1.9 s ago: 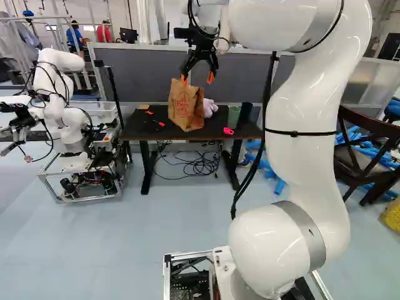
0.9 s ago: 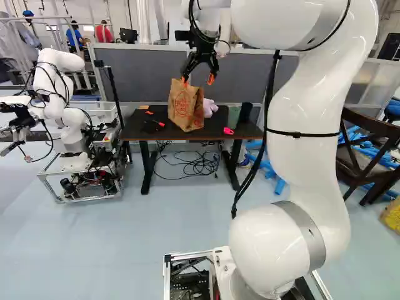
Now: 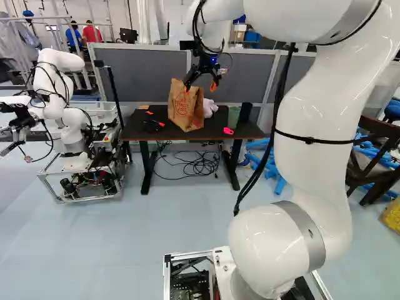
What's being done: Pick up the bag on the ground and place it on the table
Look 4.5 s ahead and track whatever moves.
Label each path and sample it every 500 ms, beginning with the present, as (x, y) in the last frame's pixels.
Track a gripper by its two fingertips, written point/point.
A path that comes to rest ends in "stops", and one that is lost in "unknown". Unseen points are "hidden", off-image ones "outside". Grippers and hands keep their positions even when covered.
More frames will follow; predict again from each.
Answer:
robot's right gripper: (188, 95)/(211, 91) (191, 101)/(213, 97) (194, 108)/(217, 104) (197, 116)/(221, 112) (201, 122)/(226, 119) (203, 128)/(229, 126) (205, 132)/(232, 130) (207, 134)/(234, 133) stops

